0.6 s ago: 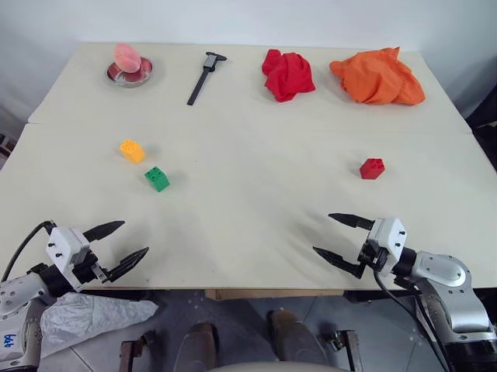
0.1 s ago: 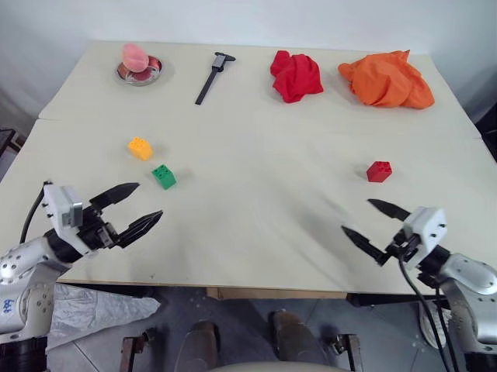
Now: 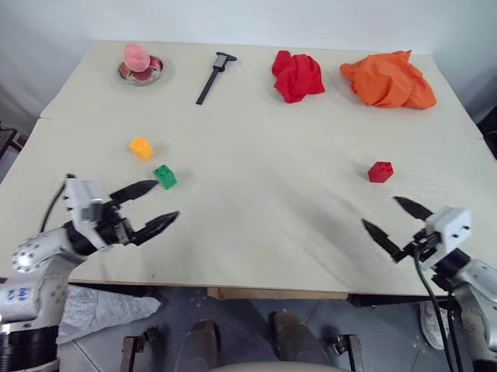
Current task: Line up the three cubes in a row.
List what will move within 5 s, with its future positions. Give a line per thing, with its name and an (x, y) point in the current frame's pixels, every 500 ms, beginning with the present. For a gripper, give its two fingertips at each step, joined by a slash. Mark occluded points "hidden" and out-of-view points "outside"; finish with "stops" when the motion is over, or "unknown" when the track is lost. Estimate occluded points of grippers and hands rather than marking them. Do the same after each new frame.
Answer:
red cube: (381, 172) (377, 169) (374, 167) (359, 167) (304, 181) (288, 202) (291, 203) (301, 204) (305, 205) stops
green cube: (165, 177) (161, 178) (157, 179) (153, 180) (148, 182) (147, 182) (149, 183) (162, 179) (167, 177) (166, 177) (186, 177)
yellow cube: (141, 148) (137, 150) (132, 151) (128, 152) (122, 154) (120, 155) (122, 155) (137, 150) (143, 149) stops
left gripper: (159, 181)/(179, 212) (182, 186)/(200, 217) (204, 190)/(220, 223) (213, 194)/(227, 228) (192, 207)/(207, 238) (177, 216)/(195, 245) (136, 219)/(162, 242) (107, 205)/(140, 219) (103, 179)/(137, 189) (144, 165)/(169, 182) (176, 172)/(186, 183)
right gripper: (393, 197)/(361, 219) (385, 182)/(361, 199) (376, 168)/(361, 179) (358, 160)/(348, 170) (300, 171)/(294, 191) (286, 187)/(286, 210) (310, 164)/(306, 201) (320, 176)/(313, 213) (324, 183)/(315, 219) (318, 184)/(308, 219) (323, 189)/(312, 225)

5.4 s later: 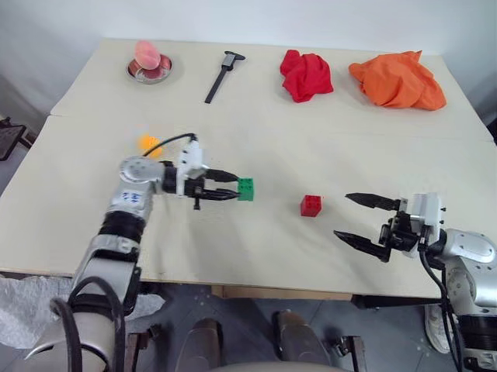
green cube: (245, 189) (259, 201) (255, 200) (260, 201) (259, 202) (257, 203) (259, 203) (259, 203) (262, 202) (262, 203) (257, 202)
yellow cube: (150, 146) (154, 145) (148, 147) (153, 145) (151, 146) (147, 147) (156, 150) (184, 172) (205, 199) (208, 195) (202, 196)
left gripper: (239, 178)/(241, 195) (256, 190)/(256, 205) (199, 178)/(208, 209) (86, 214)/(119, 224) (86, 189)/(121, 194) (127, 141)/(155, 150) (146, 147)/(169, 156) (178, 163)/(189, 177) (204, 189)/(208, 205) (202, 182)/(205, 205) (185, 178)/(189, 211)
right gripper: (345, 195)/(333, 231) (351, 198)/(335, 232) (330, 182)/(316, 220) (294, 179)/(287, 221) (285, 181)/(280, 223) (286, 184)/(280, 226) (288, 186)/(280, 226) (299, 191)/(290, 231) (314, 198)/(305, 238) (322, 204)/(313, 243) (325, 204)/(315, 243)

